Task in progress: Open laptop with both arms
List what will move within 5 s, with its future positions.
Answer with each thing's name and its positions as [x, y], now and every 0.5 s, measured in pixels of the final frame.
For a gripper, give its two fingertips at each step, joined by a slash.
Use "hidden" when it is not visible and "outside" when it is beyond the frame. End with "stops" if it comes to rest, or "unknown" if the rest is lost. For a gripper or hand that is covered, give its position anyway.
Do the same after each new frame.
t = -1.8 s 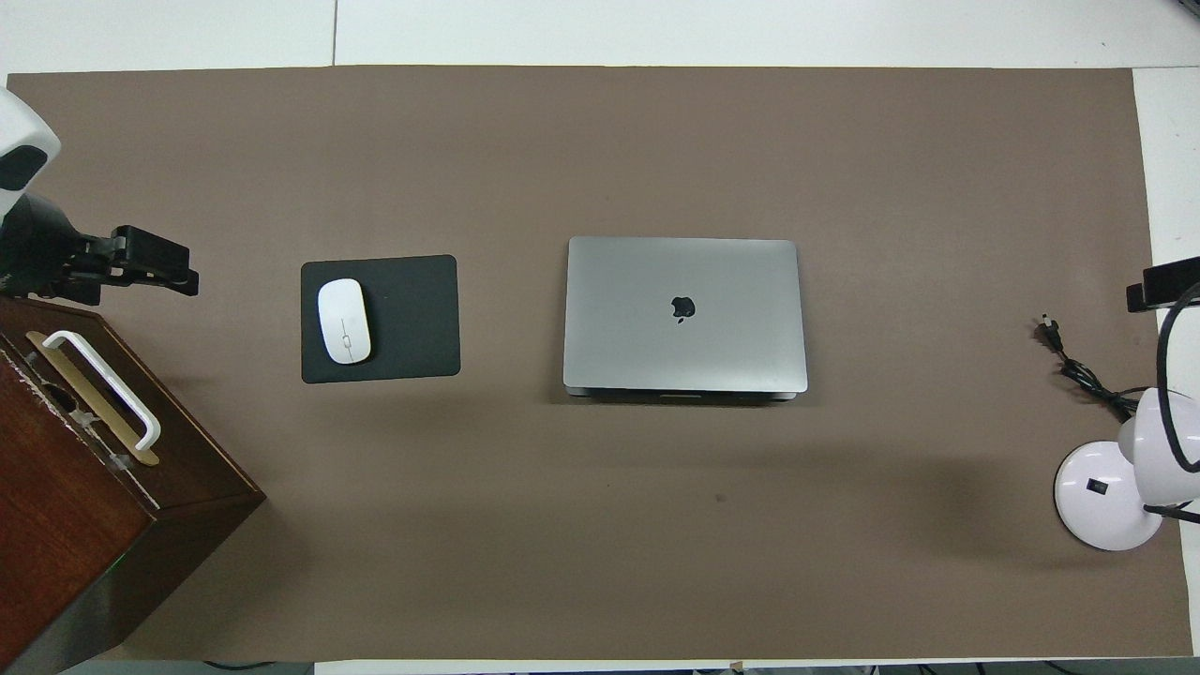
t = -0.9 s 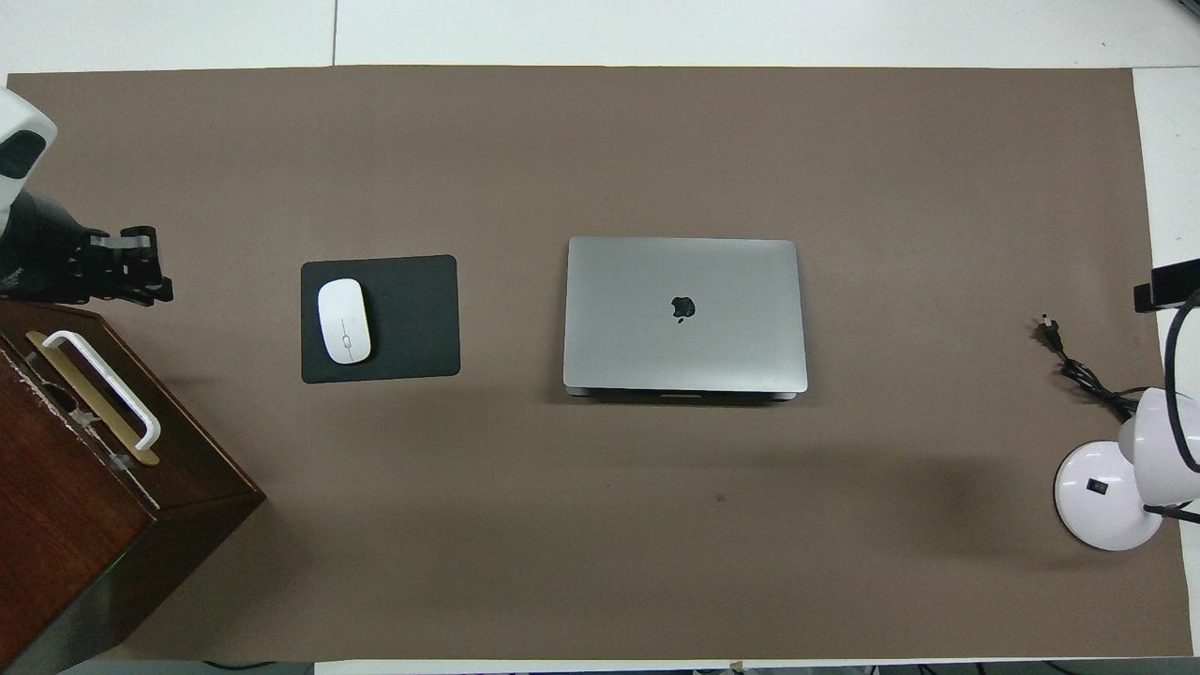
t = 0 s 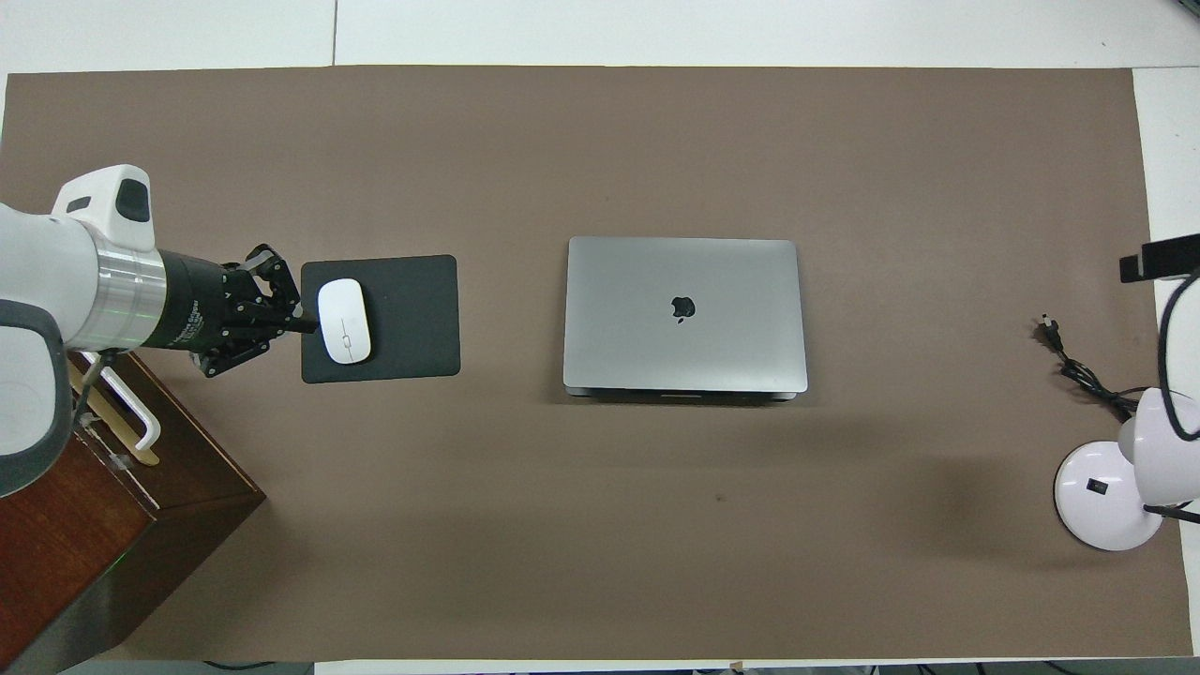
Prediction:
robot's left gripper: [307, 319]/[307, 320] [397, 308]/[397, 308] [422, 321]/[423, 321] [497, 350]/[498, 350] [537, 368]/[537, 368] [560, 375]/[560, 376] [578, 380]/[578, 381] stops
robot's right gripper: outside/[1135, 271] [1028, 216]/[955, 188] [878, 239]/[831, 183] [807, 287]/[776, 220] [803, 332]/[774, 266] [738, 358]/[710, 294] [722, 382]/[696, 322] [726, 389]/[701, 331] [721, 391]/[696, 335] [704, 402]/[678, 347] [704, 403]/[678, 347]

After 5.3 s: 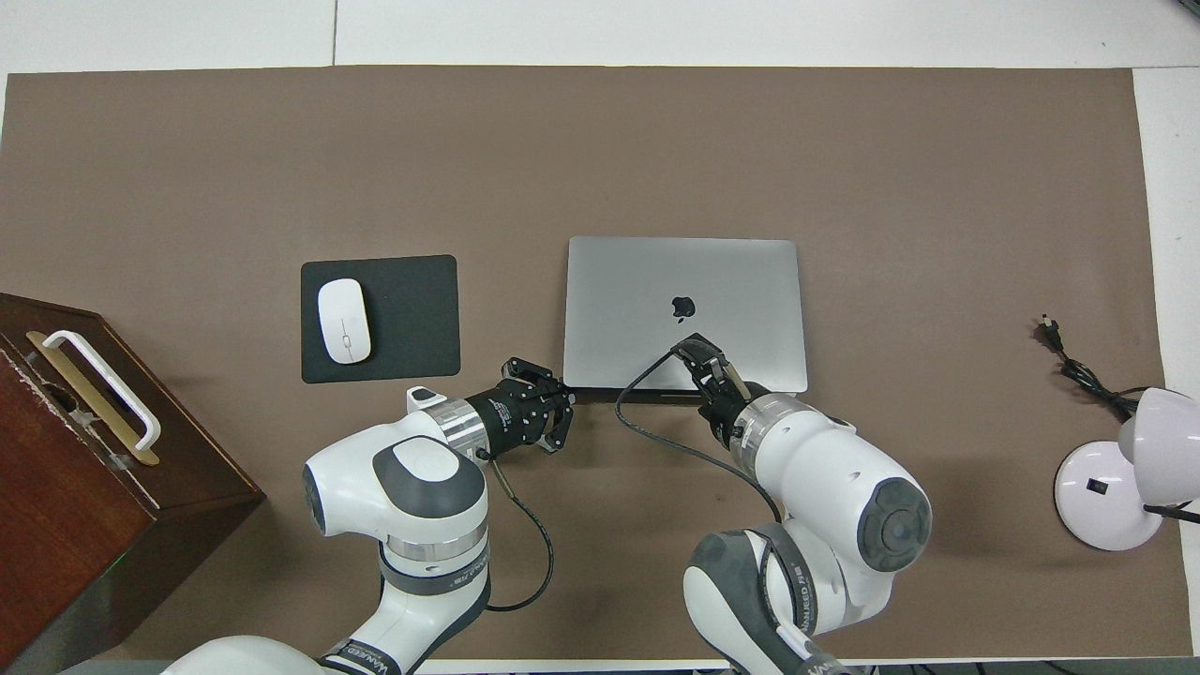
silver laptop: [684, 317] [685, 317] [687, 317] [688, 317] [689, 317] [686, 315] [685, 309] [688, 294] [688, 285] stops
robot's right gripper: [704, 403]/[679, 348] [708, 381]/[684, 326] [704, 371]/[681, 315] [694, 349]/[671, 292] [689, 309]/[667, 249] [704, 263]/[680, 200] [724, 232]/[699, 167] [743, 213]/[717, 147] [758, 199]/[732, 132] stops

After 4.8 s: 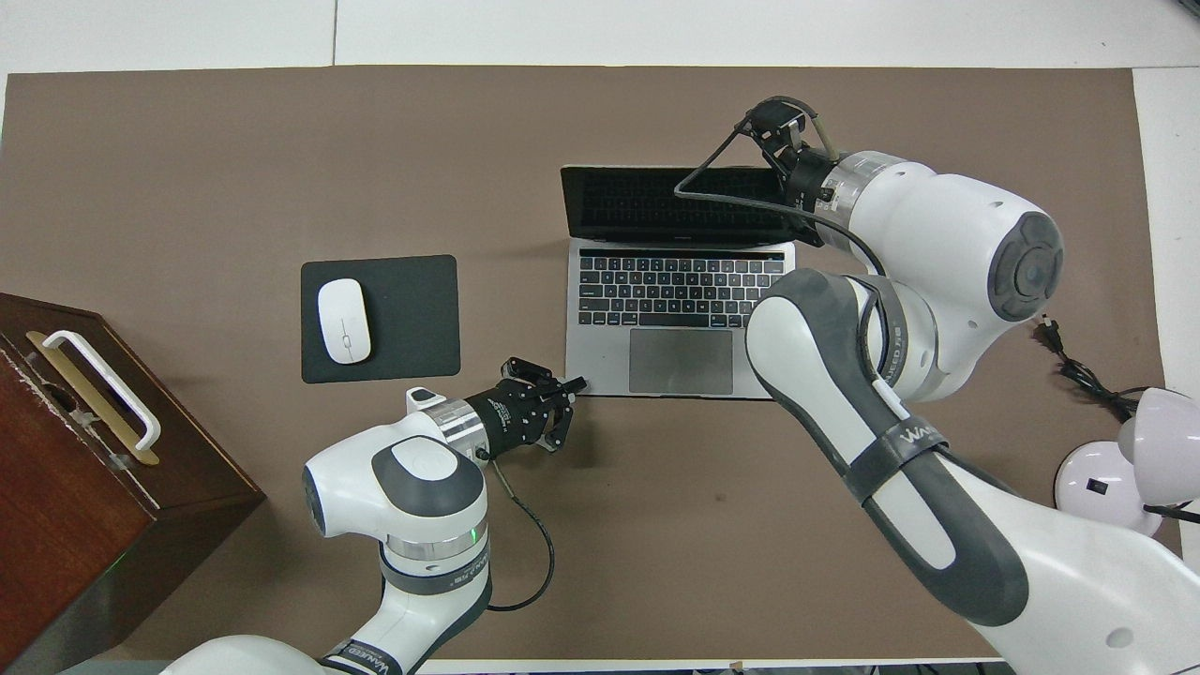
robot's left gripper: [580, 379]/[580, 379] [578, 370]/[578, 370] [572, 347]/[572, 347] [535, 292]/[536, 293] [491, 233]/[491, 234] [437, 225]/[437, 226] [309, 226]/[309, 227] [233, 306]/[233, 306] [166, 357]/[160, 359] [200, 338]/[150, 360] [206, 306]/[123, 341]
robot's right gripper: [767, 193]/[742, 126] [751, 196]/[723, 129] [773, 197]/[743, 121] [892, 198]/[836, 144] [1054, 231]/[969, 213] [1139, 267]/[1036, 272] [1188, 273]/[1077, 283] outside/[1122, 296] outside/[1127, 293] stops

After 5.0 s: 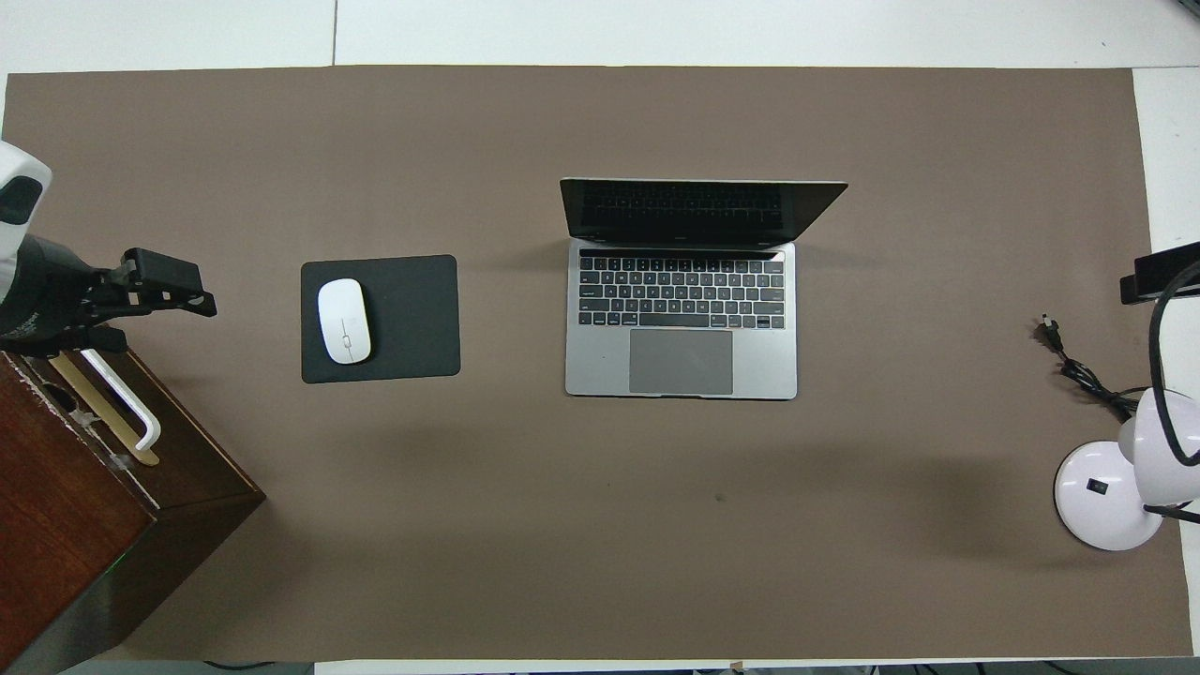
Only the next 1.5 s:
robot's left gripper: [206, 305]/[123, 340] [199, 303]/[103, 322] stops

